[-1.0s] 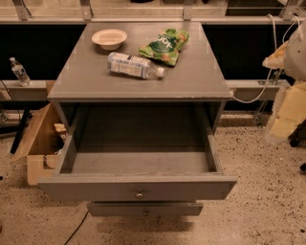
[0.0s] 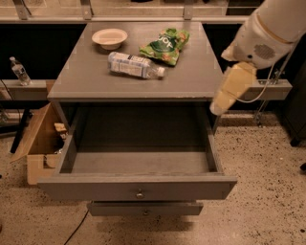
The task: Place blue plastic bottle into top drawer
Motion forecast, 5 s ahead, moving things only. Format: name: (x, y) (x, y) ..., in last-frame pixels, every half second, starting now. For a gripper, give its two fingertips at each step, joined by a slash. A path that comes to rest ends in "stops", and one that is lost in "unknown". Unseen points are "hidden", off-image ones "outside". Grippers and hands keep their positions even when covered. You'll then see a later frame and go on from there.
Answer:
clear plastic bottle with blue label: (134, 66) (134, 66) (134, 66) (134, 66) (134, 66) (134, 66) (134, 66) (134, 66) (134, 66) (133, 68) (127, 72)
robot gripper: (215, 112)/(226, 80) (202, 103)/(216, 72) (190, 94)/(207, 65) (171, 88)/(186, 59) (153, 81)/(166, 54) (135, 79)/(148, 54) (125, 79)/(139, 54) (118, 79)/(133, 54) (111, 79)/(127, 55) (112, 81)/(126, 59) (118, 81)/(123, 67)

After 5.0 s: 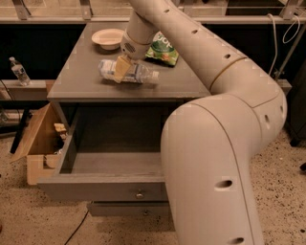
clear plastic bottle with blue label: (127, 72) (137, 68) (153, 77) (163, 89) (161, 96) (155, 120) (154, 133) (155, 140) (158, 144) (155, 148) (152, 151)
robot gripper: (118, 81)/(123, 67) (127, 78)/(134, 64) (142, 86)/(150, 72) (152, 98)/(160, 84) (150, 105)/(158, 90) (145, 130)/(153, 116) (144, 142)/(152, 128) (145, 147)/(153, 135) (149, 150)/(156, 138) (149, 152)/(161, 137) (150, 153)/(166, 135)

